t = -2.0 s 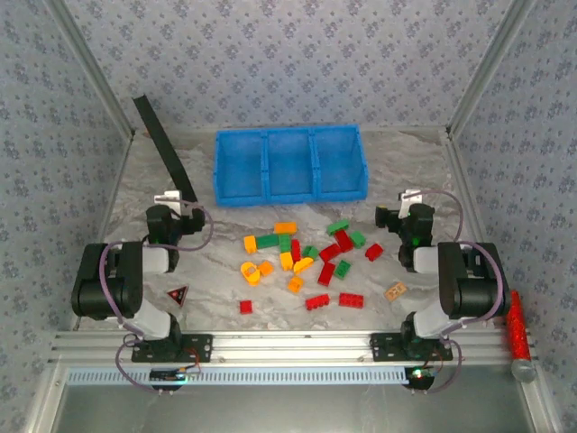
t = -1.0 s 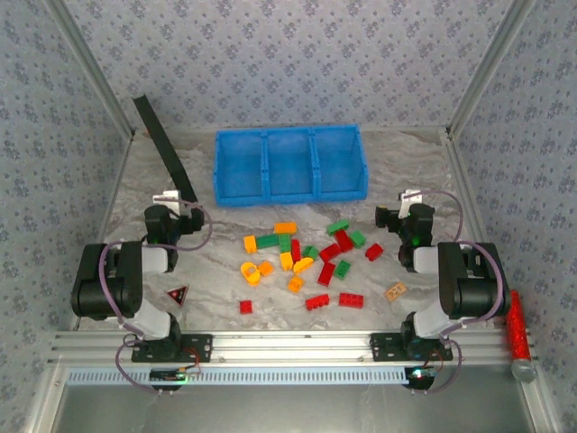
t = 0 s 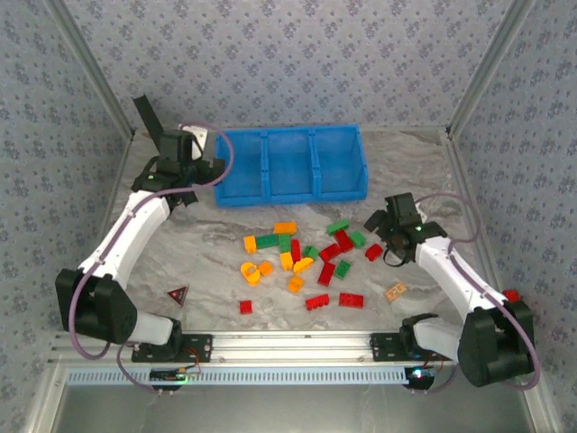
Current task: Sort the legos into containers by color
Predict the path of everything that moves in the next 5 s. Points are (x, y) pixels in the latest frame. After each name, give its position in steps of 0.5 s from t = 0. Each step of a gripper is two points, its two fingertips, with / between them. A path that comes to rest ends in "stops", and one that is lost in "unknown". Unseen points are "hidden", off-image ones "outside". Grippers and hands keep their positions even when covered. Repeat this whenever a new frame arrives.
small red brick: (374, 252) (374, 252) (375, 257) (376, 261) hidden hidden (327, 176) stops
small yellow brick: (250, 244) (250, 244) (250, 244) (250, 244) (250, 244) (250, 244) (250, 244) (250, 244) (245, 246) (238, 246) (233, 244)
robot's left gripper: (181, 157)/(215, 163) (188, 166)/(221, 174) (190, 168)/(222, 178) (188, 169)/(221, 180) (183, 169)/(217, 178) (201, 220)/(233, 219) (224, 244)/(253, 242) (229, 247)/(256, 244) (231, 246)/(250, 244) (232, 249)/(243, 248) (227, 245)/(237, 244)
robot's right gripper: (375, 225)/(400, 247) (372, 245)/(391, 267) (373, 247)/(388, 264) (379, 256)/(387, 264) (374, 178)/(384, 182) (335, 149)/(345, 149) (324, 163)/(334, 161) (323, 171)/(337, 169) (327, 166)/(342, 163) (349, 195)/(367, 194) (353, 209)/(371, 210)

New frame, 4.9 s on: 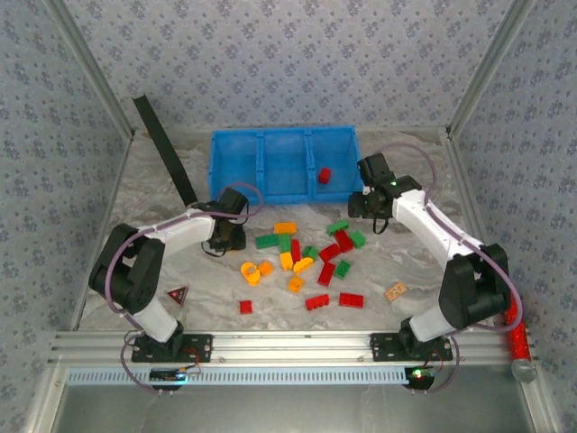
small yellow brick: (233, 244) hidden hidden hidden hidden (238, 183) stops
green brick: (337, 226) (337, 226) (337, 226) (339, 227) (341, 228) (337, 208) hidden hidden hidden hidden (279, 186)
robot's left gripper: (229, 246)/(238, 245) (229, 214)/(239, 213) (224, 170)/(234, 170) (228, 175)/(237, 175) (230, 181)/(241, 181) (226, 163)/(244, 162) (205, 201)/(226, 199) (211, 258)/(231, 253) (226, 269)/(246, 260) (231, 275)/(251, 265) (238, 273)/(258, 262)
robot's right gripper: (355, 209)/(373, 210) (345, 218)/(362, 225) (338, 213)/(353, 224) (332, 217)/(346, 227) (334, 226)/(342, 231) (341, 219)/(347, 222) (308, 152)/(315, 152) (277, 169)/(284, 167) (278, 181)/(287, 179) (280, 190)/(291, 187) (290, 187)/(304, 183)

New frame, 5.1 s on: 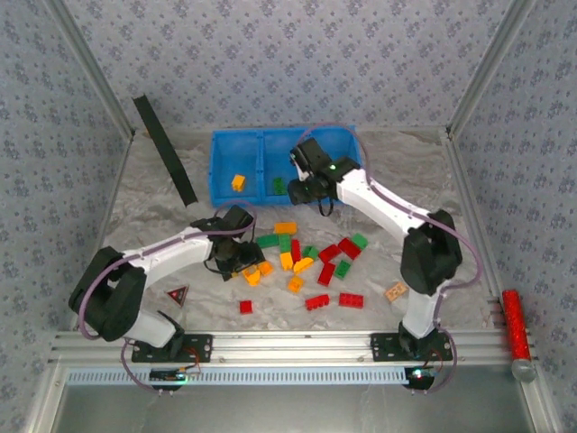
yellow ring-shaped piece: (251, 273) (251, 274) (247, 248) (242, 215) (237, 182) (236, 180) (234, 179) (234, 186) (234, 190) (234, 190) hidden
red brick: (349, 248) (349, 248) (349, 248) (349, 249) (349, 249) (351, 252) (352, 255) (352, 250) (347, 228) (333, 179) (331, 180)
robot's left gripper: (239, 273)/(259, 263) (243, 276)/(259, 268) (245, 275)/(257, 270) (237, 255)/(249, 250) (230, 180)/(242, 176) (229, 172)/(240, 168) (227, 178)/(237, 174) (224, 179)/(240, 173) (221, 161)/(239, 155) (228, 223)/(249, 220) (241, 237)/(263, 232)
robot's right gripper: (296, 195)/(310, 190) (334, 236)/(351, 235) (347, 253)/(365, 256) (345, 243)/(368, 255) (342, 245)/(363, 261) (343, 246)/(363, 261) (350, 253)/(362, 259) (350, 253)/(358, 256) (347, 230)/(354, 232) (329, 173)/(336, 174) (322, 165)/(329, 165)

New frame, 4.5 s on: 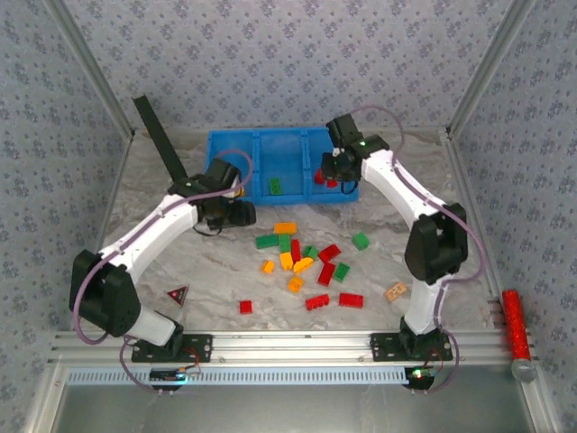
long green brick: (267, 241) (267, 241) (267, 241) (267, 241) (266, 241) (265, 241) (265, 236) (268, 210) (276, 183) (280, 174) (281, 175)
robot's left gripper: (228, 222)/(249, 219) (240, 237)/(262, 232) (251, 238)/(277, 235) (253, 239)/(279, 237) (250, 243)/(276, 241) (254, 244)/(276, 241) (257, 243)/(271, 241) (259, 222)/(275, 220) (269, 171)/(285, 167) (273, 177)/(287, 174) (272, 176)/(287, 173)
robot's right gripper: (329, 173)/(336, 174) (322, 165)/(329, 165) (324, 173)/(332, 173) (323, 176)/(334, 176) (331, 181)/(342, 180) (335, 186)/(346, 186) (338, 192)/(349, 192) (358, 206)/(371, 206) (353, 241)/(367, 243) (366, 264)/(382, 273) (361, 265)/(377, 274)

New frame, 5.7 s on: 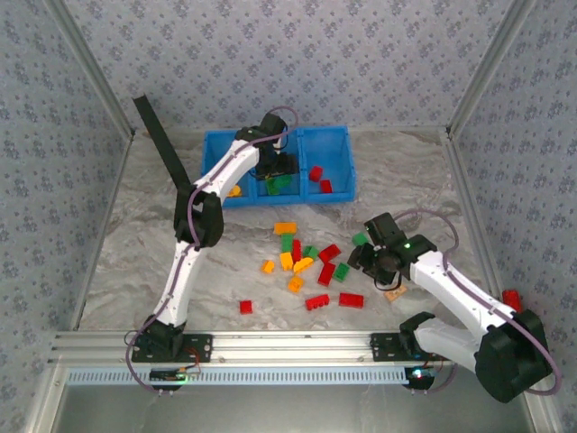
wide long red brick: (351, 300) (351, 300) (351, 300) (351, 300) (349, 275) (347, 250) hidden hidden hidden (321, 178) (321, 177)
robot's left gripper: (270, 177)/(291, 173) (268, 177)/(290, 172) (274, 154)/(296, 148) (250, 189)/(275, 190) (244, 248)/(267, 254) (259, 257)/(280, 266) (257, 264)/(278, 274) (256, 267)/(277, 276) (256, 267)/(277, 275) (257, 267)/(276, 274) (257, 267)/(272, 273)
robot's right gripper: (354, 264)/(370, 273) (344, 280)/(365, 290) (338, 299)/(363, 305) (342, 300)/(361, 304) (337, 285)/(356, 288) (338, 221)/(356, 224) (323, 162)/(340, 163) (323, 162)/(339, 163) (317, 172)/(333, 172) (314, 176)/(333, 175) (313, 170)/(335, 170)

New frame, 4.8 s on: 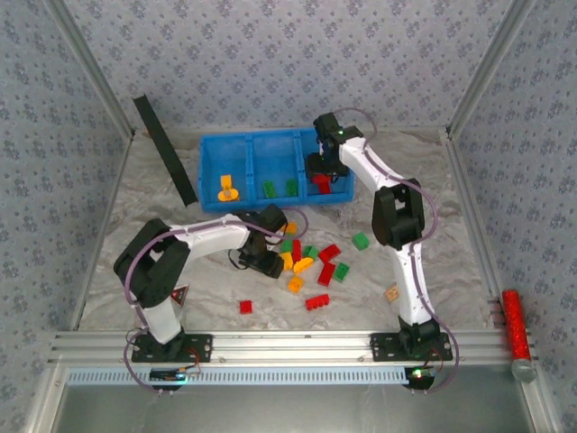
long red studded brick: (317, 302) (317, 302) (317, 302) (317, 302) (317, 302) (317, 302) (317, 302) (317, 302) (317, 302) (316, 304) (335, 277)
small orange-yellow brick: hidden hidden hidden hidden hidden hidden hidden hidden (222, 180) (216, 191) hidden
robot's left gripper: (257, 267)/(275, 274) (258, 267)/(268, 272) (267, 253)/(274, 255) (243, 194)/(249, 196) (224, 183)/(231, 183) (225, 186)/(232, 186) (223, 185)/(230, 185) (221, 179)/(235, 179) (221, 177)/(239, 176) (217, 160)/(237, 159) (209, 185)/(230, 185)
robot's right gripper: (313, 174)/(334, 173) (316, 170)/(340, 169) (337, 231)/(362, 232) (326, 269)/(351, 271) (320, 277)/(342, 281) (314, 296)/(340, 303) (313, 299)/(337, 313) (313, 292)/(331, 312) (314, 292)/(327, 309) (315, 297)/(322, 304) (331, 271)/(338, 276)

